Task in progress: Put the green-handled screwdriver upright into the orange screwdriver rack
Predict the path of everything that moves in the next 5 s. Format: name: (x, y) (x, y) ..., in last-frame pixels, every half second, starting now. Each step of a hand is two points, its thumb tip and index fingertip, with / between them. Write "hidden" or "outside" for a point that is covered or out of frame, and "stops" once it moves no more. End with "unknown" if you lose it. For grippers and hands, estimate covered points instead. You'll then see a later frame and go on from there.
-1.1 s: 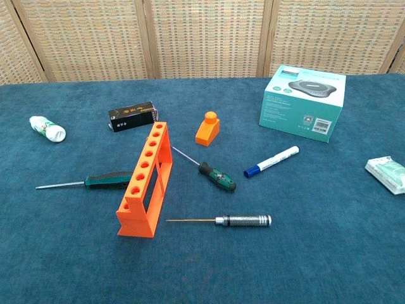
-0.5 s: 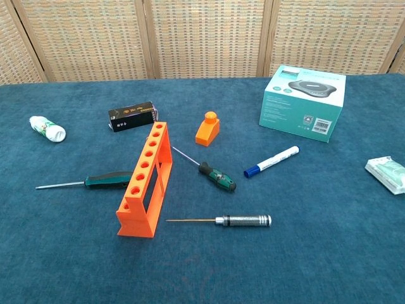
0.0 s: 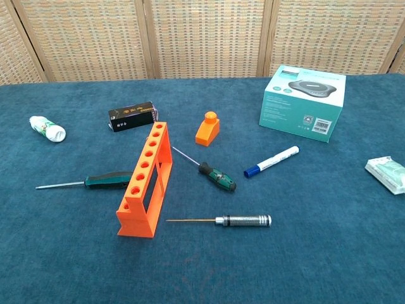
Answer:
large green-handled screwdriver: (100, 181) (100, 181) (100, 181) (100, 181) (100, 181) (100, 181) (100, 181) (101, 179) (103, 167) (98, 111) (94, 48)
five-fingered robot hand: outside outside outside (71, 165)/(83, 129) (93, 182)/(102, 150) (110, 191)/(116, 163) (114, 188)/(118, 164) (119, 185)/(122, 170) (117, 170)/(120, 153) (100, 109)/(92, 79) (91, 36)/(79, 5)

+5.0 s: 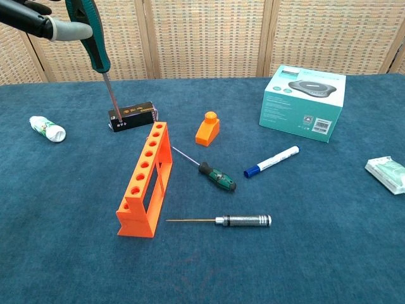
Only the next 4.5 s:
large green-handled screwdriver: (94, 44) (124, 55) (131, 58) (135, 70) (137, 85) (140, 104) (142, 123) (144, 133) (151, 132) (154, 130)
five-fingered robot hand: (90, 31)/(78, 0) (122, 43)/(109, 9) (131, 46)/(117, 15) (136, 59)/(123, 28) (136, 74)/(123, 44) (138, 93)/(127, 65) (138, 114)/(128, 88) (140, 126)/(131, 100) (137, 118)/(138, 98) (120, 93)/(127, 75)

